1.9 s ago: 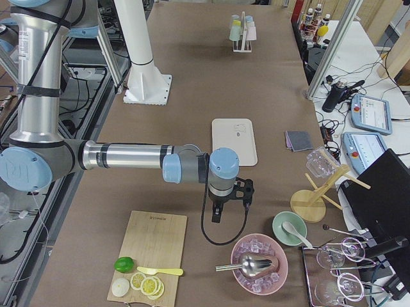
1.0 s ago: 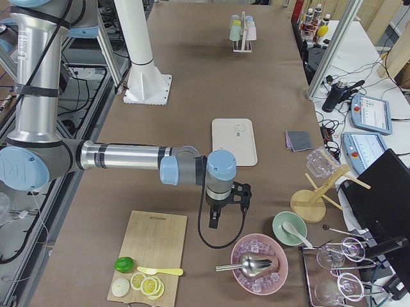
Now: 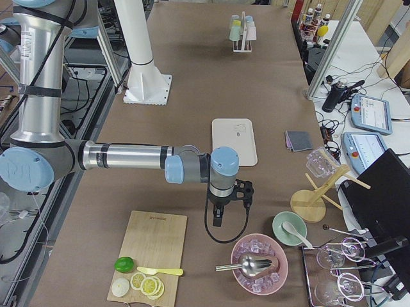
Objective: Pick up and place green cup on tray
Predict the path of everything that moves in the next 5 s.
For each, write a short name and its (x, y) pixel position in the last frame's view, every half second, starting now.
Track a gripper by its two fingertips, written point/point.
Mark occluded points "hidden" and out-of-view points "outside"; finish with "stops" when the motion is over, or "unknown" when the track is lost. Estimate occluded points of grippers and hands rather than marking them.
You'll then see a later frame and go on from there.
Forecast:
robot's left gripper: outside/(232, 0) outside outside outside/(228, 5) (228, 12)/(218, 19) (220, 24)/(209, 31) (220, 33)/(209, 39) (219, 38)/(211, 38) (221, 34)/(215, 31) (223, 34)/(219, 30) (224, 37)/(220, 32)
robot's right gripper: (219, 202)/(217, 223) (221, 197)/(220, 218) (228, 177)/(228, 196) (234, 160)/(234, 176) (236, 155)/(238, 170) (236, 157)/(237, 170) (236, 159)/(238, 171) (239, 161)/(242, 173) (242, 160)/(245, 171) (240, 161)/(241, 171) (239, 162)/(241, 169)

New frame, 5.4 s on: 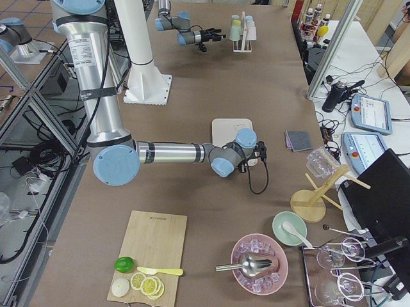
green cup: (235, 33) (235, 33) (235, 33) (235, 33) (235, 33) (235, 33) (235, 33) (235, 33) (235, 31) (236, 28) (236, 24)
cream tray: (234, 142) (234, 142) (233, 141) (232, 140) (233, 129) (238, 103) (233, 97) (228, 90) (225, 88) stops
robot's left gripper: (226, 37)/(222, 32) (230, 37)/(226, 33) (233, 38)/(228, 33) (236, 36)/(231, 31) (238, 36)/(233, 31) (239, 35)/(234, 30) (240, 35)/(235, 30) (240, 35)/(236, 32) (241, 34)/(237, 31) (241, 31)/(237, 28) (240, 25)/(236, 22)
robot's right gripper: (239, 162)/(240, 168) (239, 162)/(240, 167) (239, 163)/(240, 167) (239, 165)/(239, 166) (241, 155)/(241, 156) (241, 124)/(241, 125) (233, 103)/(232, 103) (229, 100)/(229, 101) (228, 105)/(228, 106) (228, 107)/(228, 110) (233, 107)/(233, 119)

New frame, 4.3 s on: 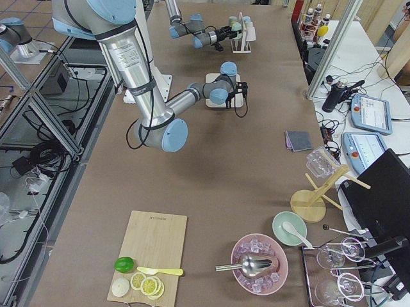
green cup: (236, 29) (236, 26) (236, 22) (237, 20) (242, 18) (244, 23) (246, 33) (248, 42) (249, 50) (242, 62) (236, 71)
robot's left gripper: (241, 33)/(237, 29) (241, 28)/(237, 24) (239, 23)/(235, 20) (242, 24)/(238, 23) (252, 15)/(246, 17) (249, 21)/(241, 26) (252, 35)/(243, 41) (253, 44)/(244, 50) (253, 56)/(245, 61) (246, 70)/(238, 73) (239, 79)/(231, 82)
robot's right gripper: (228, 107)/(228, 108) (231, 106)/(231, 115) (239, 112)/(239, 125) (239, 130)/(243, 144) (218, 163)/(222, 181) (202, 196)/(204, 218) (198, 217)/(197, 241) (206, 222)/(206, 247) (209, 221)/(208, 246) stops

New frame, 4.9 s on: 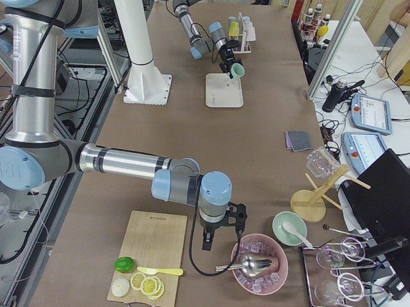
green cup: (237, 70) (234, 74) (232, 77) (230, 79) (228, 80) stops
robot's left gripper: (240, 77)/(232, 80) (238, 83)/(229, 85) (235, 84)/(227, 87) (234, 85)/(226, 87) (233, 85)/(225, 87) (232, 79)/(221, 81) (230, 72)/(219, 73) (235, 56)/(223, 58) (250, 47)/(238, 50) (250, 39)/(241, 41) (253, 19)/(250, 22)
robot's right gripper: (211, 220)/(207, 244) (211, 219)/(208, 243) (213, 218)/(211, 242) (213, 217)/(212, 241) (214, 216)/(213, 240) (216, 215)/(215, 239) stops

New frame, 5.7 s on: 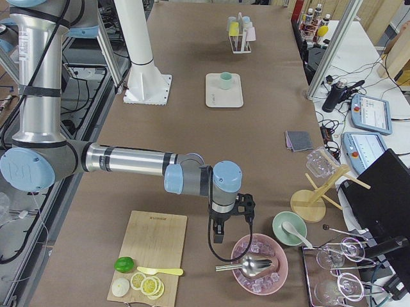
robot's left gripper: (240, 2)/(240, 5) outside outside outside outside stops

